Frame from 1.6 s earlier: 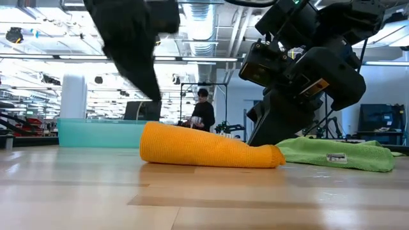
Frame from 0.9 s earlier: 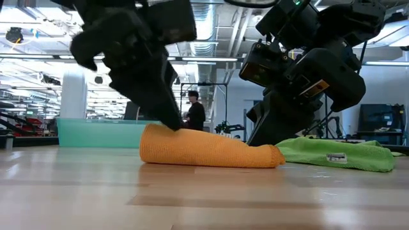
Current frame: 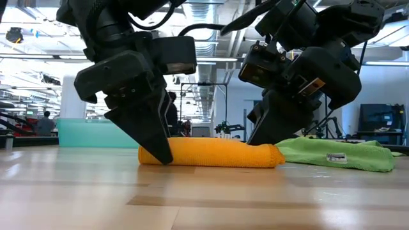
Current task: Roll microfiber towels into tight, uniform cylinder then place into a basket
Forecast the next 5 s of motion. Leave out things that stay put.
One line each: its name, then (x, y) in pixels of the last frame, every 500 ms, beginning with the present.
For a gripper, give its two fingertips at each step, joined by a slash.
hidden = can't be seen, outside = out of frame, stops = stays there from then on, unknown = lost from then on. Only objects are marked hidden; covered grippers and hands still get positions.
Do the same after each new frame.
orange microfiber towel: (211, 153) (207, 152) (203, 151) (206, 151) (206, 151) (208, 151) (216, 150) (223, 149) (229, 149) (230, 148) (234, 149)
robot's left gripper: (165, 161)/(162, 165) (158, 166)/(158, 167) (149, 172)/(149, 171) (160, 165)/(160, 163) (162, 164)/(163, 162) (164, 163)/(165, 161) (171, 162)/(171, 160) (183, 160)/(184, 158) (196, 155)/(198, 153) stops
robot's right gripper: (249, 157)/(248, 157) (258, 152)/(254, 156) (294, 101)/(280, 104) (280, 113)/(264, 110) (277, 139)/(263, 135) (277, 129)/(263, 124) (283, 130)/(254, 123) (280, 145)/(257, 139) (275, 148)/(260, 145) (272, 148)/(269, 148) (272, 148)/(271, 148)

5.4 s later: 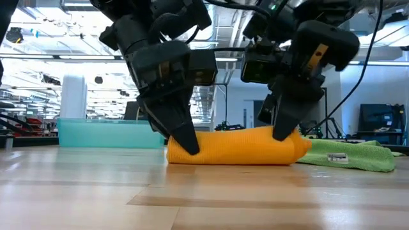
orange microfiber towel: (238, 147) (232, 149) (228, 151) (228, 150) (228, 148) (228, 144) (228, 141) (227, 143) (229, 149) (232, 154) (233, 152)
robot's left gripper: (190, 158)/(192, 155) (181, 152)/(182, 150) (172, 158)/(175, 153) (166, 161)/(167, 147) (141, 148)/(140, 141) (192, 99)/(190, 91) (183, 98)/(182, 92) (201, 83)/(198, 76) (186, 138)/(185, 139) (171, 162)/(171, 163) (175, 161)/(176, 162)
robot's right gripper: (279, 140)/(278, 141) (284, 143)/(284, 144) (277, 158)/(276, 159) (278, 158)/(277, 160) (279, 159)/(278, 160) (278, 158)/(277, 160) (279, 159)/(278, 160) (279, 159)/(278, 161) (279, 160)/(279, 161) (281, 159)/(280, 163) (285, 145)/(279, 166)

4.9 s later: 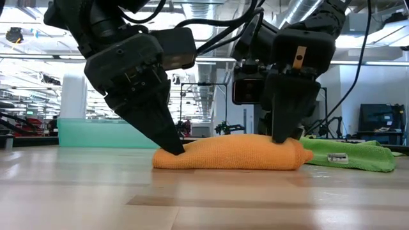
orange microfiber towel: (233, 153) (236, 149) (236, 148) (236, 148) (236, 148) (234, 150) (232, 151) (230, 151) (227, 149) stops
robot's left gripper: (174, 161)/(174, 162) (175, 161)/(177, 163) (175, 162)/(176, 163) (175, 162)/(176, 163) (176, 161)/(178, 162) (178, 160)/(181, 161) (180, 158)/(184, 160) (176, 154)/(177, 156) (140, 97)/(133, 98) (126, 75)/(112, 68) (187, 88)/(188, 82)
robot's right gripper: (285, 148)/(279, 167) (294, 121)/(286, 141) (306, 100)/(295, 107) (323, 84)/(313, 92) (287, 72)/(279, 83) (259, 96)/(250, 109) (258, 141)/(247, 146) (262, 167)/(253, 169) (260, 170)/(257, 171) stops

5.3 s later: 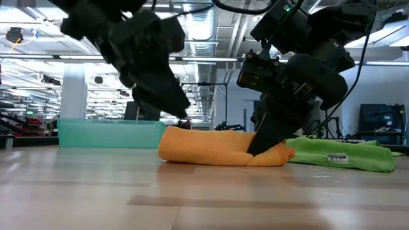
orange microfiber towel: (225, 148) (225, 149) (223, 148) (217, 141) (191, 115) (166, 99) (148, 97) (133, 97) (126, 107) (128, 115) (128, 114)
robot's left gripper: (189, 114)/(192, 104) (188, 156)/(192, 146) (186, 159)/(187, 154) (179, 157)/(178, 155) (160, 125)/(159, 123) (146, 97)/(146, 96) (125, 97)/(125, 97) (113, 99)/(114, 99) (105, 109)/(106, 109) (104, 120)/(105, 120) (97, 120)/(100, 121)
robot's right gripper: (257, 168)/(254, 169) (256, 168)/(254, 169) (253, 167)/(251, 167) (246, 156)/(245, 157) (212, 117)/(211, 118) (182, 85)/(183, 86) (160, 93)/(160, 94) (146, 97)/(146, 98) (139, 107)/(139, 107) (140, 114)/(141, 114) (141, 114)/(141, 114)

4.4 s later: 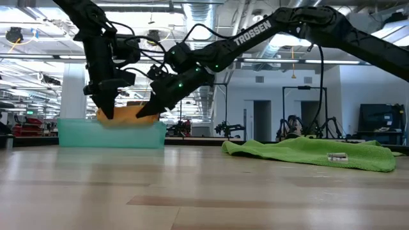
orange microfiber towel: (128, 116) (128, 114) (128, 112) (128, 111) (126, 113) (124, 116) (123, 122) (124, 129) (124, 135) stops
robot's left gripper: (104, 120)/(105, 120) (100, 120)/(102, 121) (104, 91)/(107, 92) (98, 69)/(101, 69) (98, 71)/(101, 71) (97, 71)/(101, 71) (95, 72)/(99, 72) (93, 73)/(96, 73) (95, 81)/(98, 79) (126, 78)/(128, 75) (159, 77)/(161, 75)
robot's right gripper: (140, 114)/(141, 114) (141, 113)/(141, 114) (140, 113)/(141, 113) (139, 111)/(140, 111) (142, 116)/(142, 116) (141, 118)/(141, 117) (137, 118)/(139, 116) (152, 89)/(153, 89) (203, 66)/(201, 68) (234, 75)/(233, 76) (255, 72)/(255, 73)

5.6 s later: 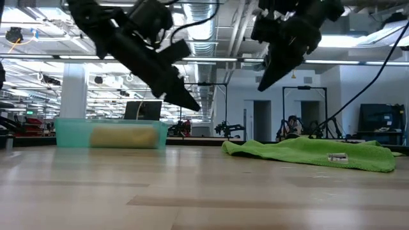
green microfiber towel: (314, 153) (314, 153) (310, 154) (298, 158) (297, 164) (297, 165) (297, 165) (297, 165) (291, 165) (285, 166) (281, 169)
robot's left gripper: (198, 106)/(200, 108) (188, 108)/(189, 110) (176, 118)/(177, 120) (173, 121)/(173, 124) (174, 121)/(174, 122) (191, 105)/(190, 104) (211, 89)/(211, 85) (228, 108)/(227, 107) (224, 150)/(227, 151) (196, 160)/(204, 160) (190, 148)/(194, 147)
robot's right gripper: (260, 89)/(259, 89) (250, 117)/(250, 117) (238, 151)/(238, 151) (221, 165)/(221, 165) (244, 161)/(243, 162) (274, 113)/(272, 115) (321, 83)/(318, 83) (346, 101)/(343, 101) (349, 107)/(345, 107) stops

